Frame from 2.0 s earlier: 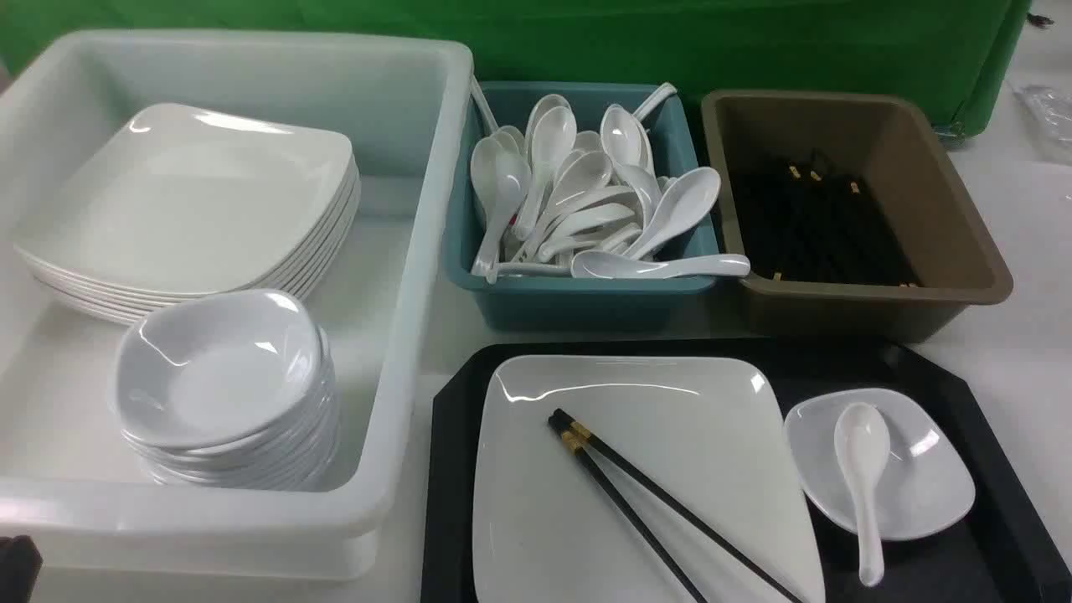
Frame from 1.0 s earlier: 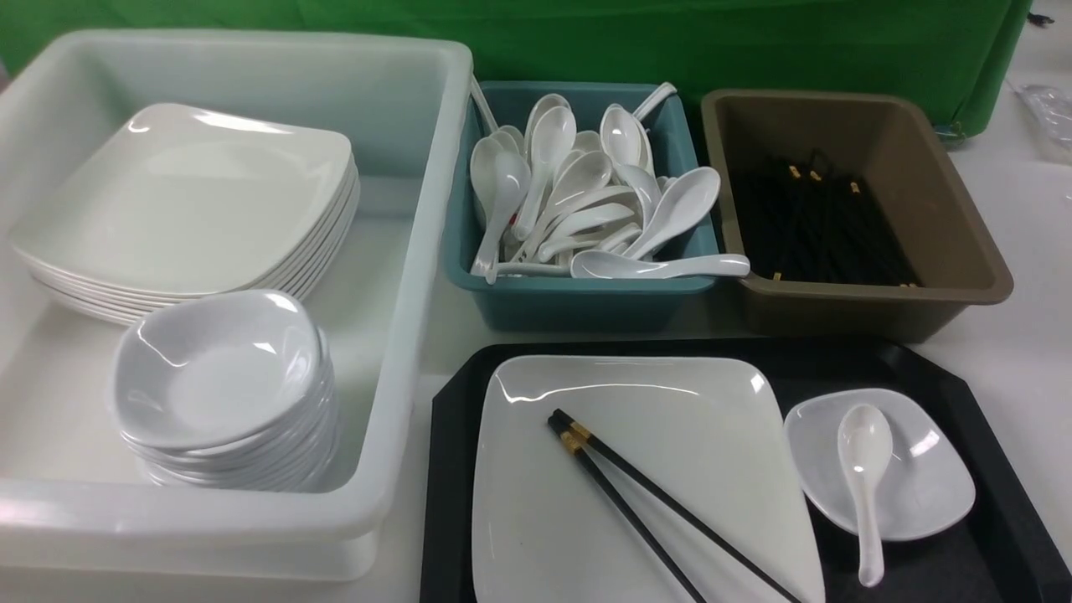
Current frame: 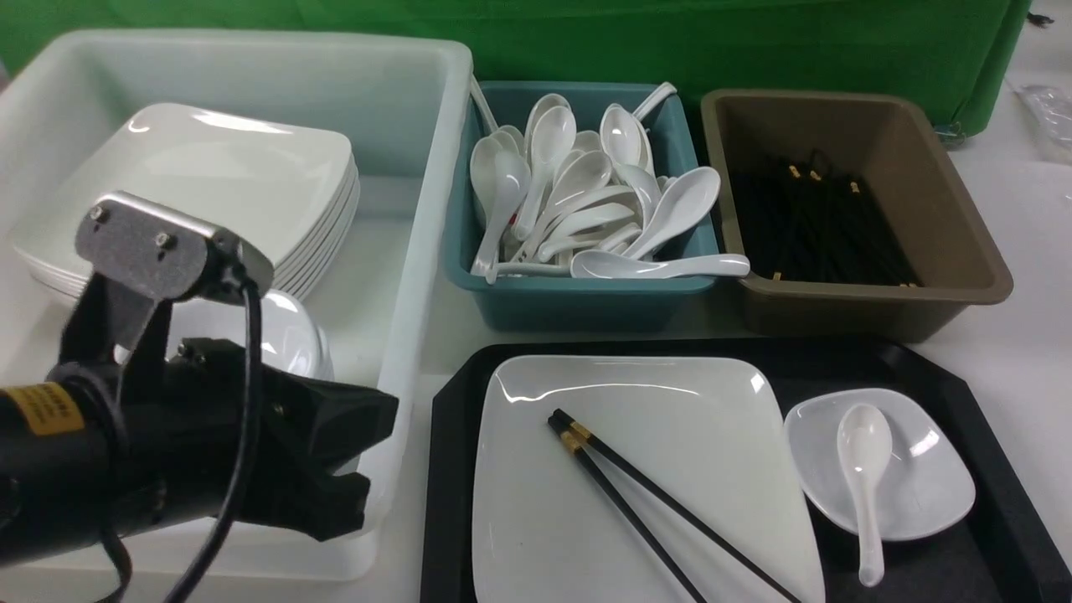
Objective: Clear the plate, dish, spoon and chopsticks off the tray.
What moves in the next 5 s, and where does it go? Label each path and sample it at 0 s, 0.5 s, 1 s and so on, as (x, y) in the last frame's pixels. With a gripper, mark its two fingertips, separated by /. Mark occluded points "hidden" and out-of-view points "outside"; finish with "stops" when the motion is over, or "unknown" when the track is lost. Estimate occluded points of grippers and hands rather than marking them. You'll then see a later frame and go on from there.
white soup spoon: (864, 476) (864, 476) (864, 476) (864, 481) (864, 487) (864, 492) (814, 349) (667, 99) (634, 159) (637, 152) (638, 151)
small white dish: (879, 464) (879, 464) (879, 464) (879, 464) (879, 464) (879, 464) (879, 464) (879, 464) (879, 464) (879, 464) (906, 469)
robot's left gripper: (376, 413)/(378, 414) (353, 427)/(355, 428) (352, 422)/(354, 423) (355, 421)/(357, 422) (337, 415)/(340, 417) stops
robot's right gripper: outside outside outside (1033, 539)/(1059, 538) (846, 467)/(902, 466) (834, 490)/(875, 489) (792, 354)/(828, 349) (626, 104)/(675, 102) (801, 216)/(821, 206) (857, 553)/(899, 493) (852, 528)/(868, 497)

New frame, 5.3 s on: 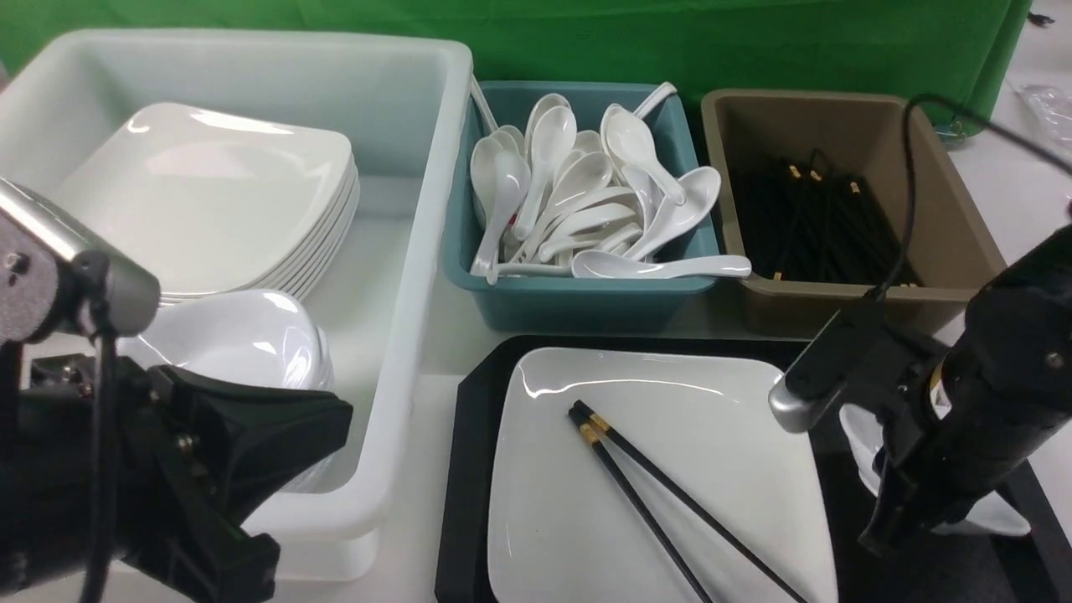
small white dish: (926, 472) (453, 379) (217, 372) (212, 372) stops
black chopstick with gold band: (645, 511) (645, 511) (645, 511) (645, 511) (645, 511) (645, 511) (645, 511) (647, 512) (663, 423) (708, 306) (781, 238)
black chopstick with gold band: (688, 501) (688, 501) (688, 501) (688, 501) (688, 501) (665, 505) (652, 509) (653, 509) (668, 420) (719, 305) (807, 238)
robot's left gripper: (330, 422)/(333, 424) outside outside outside (118, 420)/(121, 423) (127, 405)/(130, 407) (128, 405)/(131, 408) (128, 405)/(131, 408) (128, 405)/(131, 407) (117, 297)/(120, 299) (270, 416)/(272, 419)
robot's right gripper: (892, 502)/(897, 494) (445, 271)/(447, 258) (232, 385)/(231, 368) (352, 439)/(349, 362) (689, 497)/(722, 447) (625, 542)/(692, 493) (643, 554)/(684, 523) (648, 553)/(679, 530) (658, 552)/(670, 540) (774, 152)/(790, 148) (826, 130)/(885, 130)

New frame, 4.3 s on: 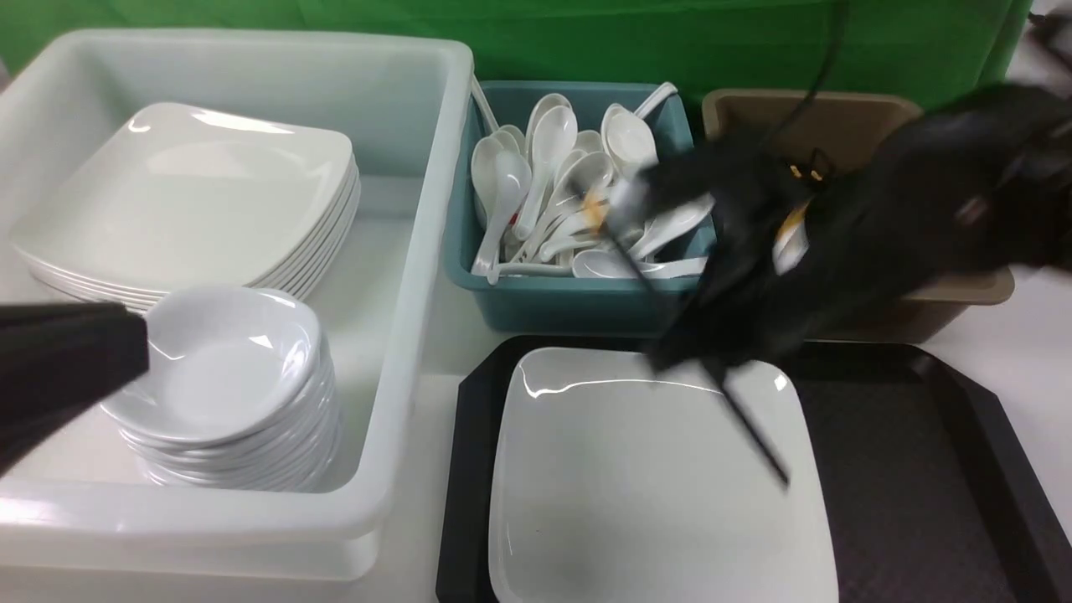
black chopstick with gold band: (678, 333) (752, 265) (796, 224) stops
black chopstick with gold band: (683, 332) (771, 265) (824, 224) stops
white square plate: (660, 487) (660, 487) (660, 487) (660, 487) (659, 487) (656, 485) (656, 472) (659, 488) (652, 443) (566, 339) (235, 134)
robot's left gripper: (121, 337)/(124, 339) (138, 316)/(141, 319) (460, 509)/(461, 512) (519, 580)/outside (528, 568)/outside (529, 555)/outside (531, 562)/outside outside outside (426, 374)/(427, 384) (145, 175)/(149, 181)
robot's right gripper: (672, 353)/(687, 344) (824, 119)/(863, 121) (946, 144)/(955, 142) (986, 446)/(992, 442) (1029, 466)/(1037, 461) (1027, 468)/(1037, 461) (1026, 469)/(1038, 460) (1025, 469)/(1039, 460) (1017, 418)/(1033, 408) (1063, 334)/(1067, 333) outside

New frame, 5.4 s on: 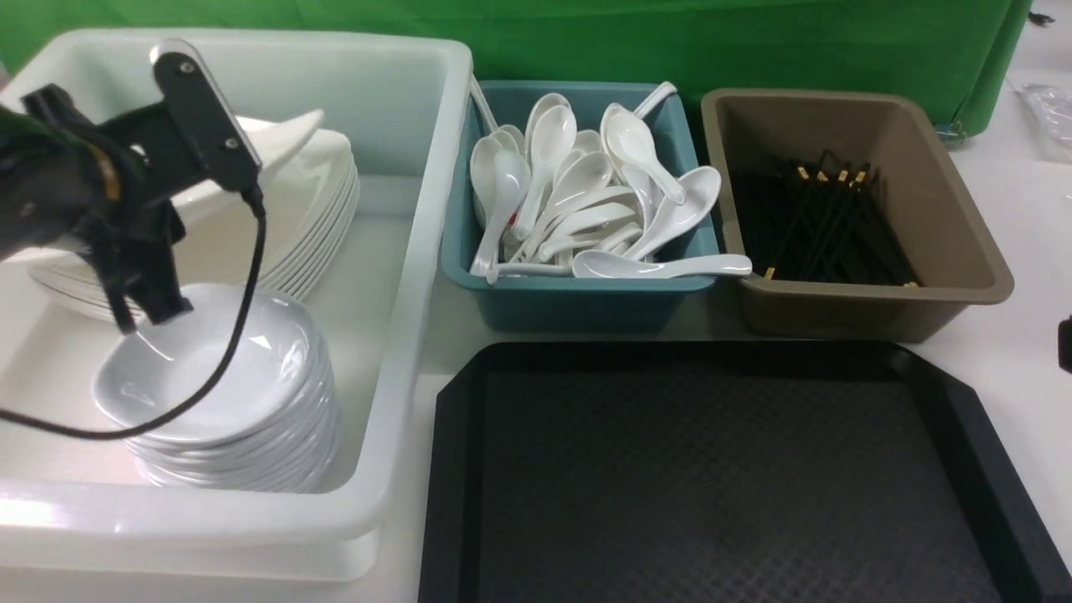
robot's left gripper: (157, 219)/(159, 223) (170, 199)/(195, 242) (167, 160)/(249, 194) (40, 278)/(42, 280) (160, 525)/(162, 526) (174, 599)/(176, 600) (170, 601)/(173, 601) (170, 601)/(173, 601) (38, 524)/(41, 524) (15, 556)/(18, 556) (14, 556)/(18, 556)

